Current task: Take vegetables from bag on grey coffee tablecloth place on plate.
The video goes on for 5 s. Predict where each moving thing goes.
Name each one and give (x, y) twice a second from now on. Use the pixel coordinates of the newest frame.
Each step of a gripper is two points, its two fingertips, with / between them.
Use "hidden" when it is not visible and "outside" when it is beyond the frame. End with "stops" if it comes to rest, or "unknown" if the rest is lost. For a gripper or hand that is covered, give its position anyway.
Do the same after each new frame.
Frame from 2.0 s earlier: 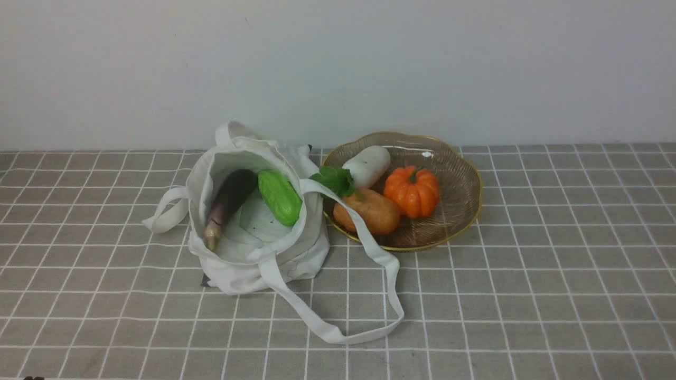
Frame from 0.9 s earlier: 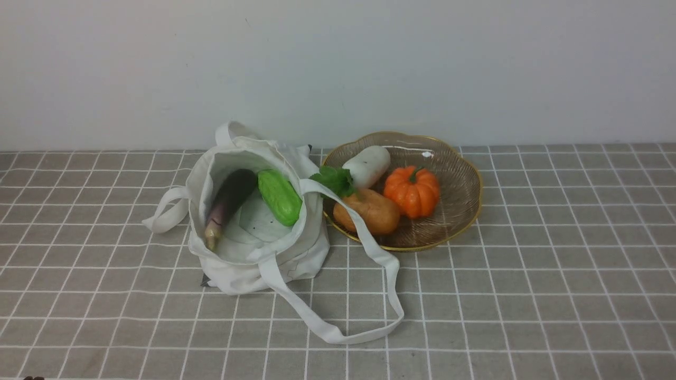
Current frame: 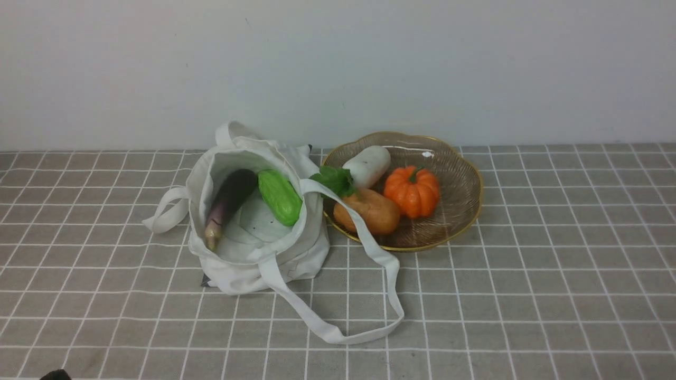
green cucumber: (279, 196) (279, 196) (279, 196) (278, 196) (277, 195) (263, 197) (242, 201) (279, 192) (405, 176) (454, 173) (450, 191)
purple eggplant: (229, 204) (229, 204) (229, 204) (229, 205) (228, 210) (238, 211) (254, 212) (264, 210) (264, 210) hidden hidden
robot's left gripper: (71, 379)/(71, 379) (103, 366)/(103, 366) (154, 331)/(155, 330) (240, 232)/(271, 228) (270, 205)/(299, 196) (280, 194)/(306, 184) (271, 192)/(295, 187) (230, 173)/(259, 174) (415, 172)/(444, 178) (445, 178)/(476, 187) (434, 140)/(479, 156)

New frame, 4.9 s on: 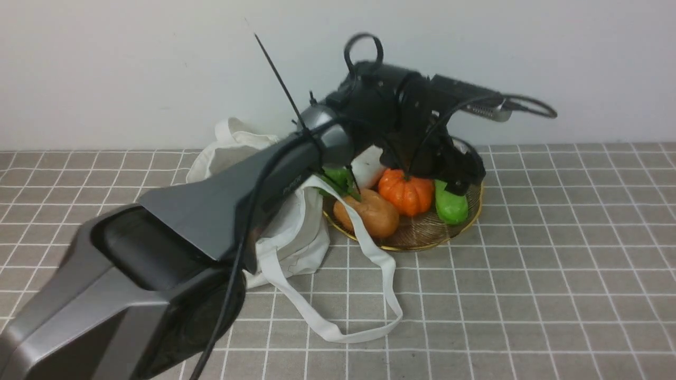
robot's left gripper: (429, 165)/(475, 182) (387, 16)/(389, 17) (276, 110)/(276, 110) (209, 327)/(209, 327) (200, 372)/(200, 372) (168, 359)/(168, 359) (37, 365)/(37, 365) outside stops

